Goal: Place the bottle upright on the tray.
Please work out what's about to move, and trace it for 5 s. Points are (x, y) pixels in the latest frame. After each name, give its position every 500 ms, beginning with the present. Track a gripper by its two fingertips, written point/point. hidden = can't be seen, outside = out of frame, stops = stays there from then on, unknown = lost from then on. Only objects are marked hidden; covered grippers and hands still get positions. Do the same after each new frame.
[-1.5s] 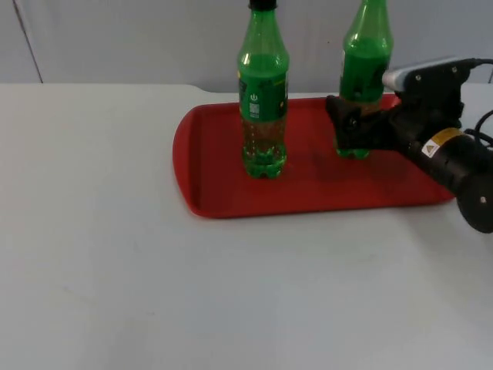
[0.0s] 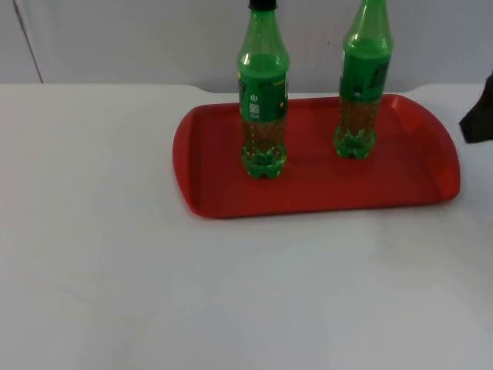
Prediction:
robot's right gripper: (481, 126)/outside outside outside outside outside outside outside outside outside outside outside

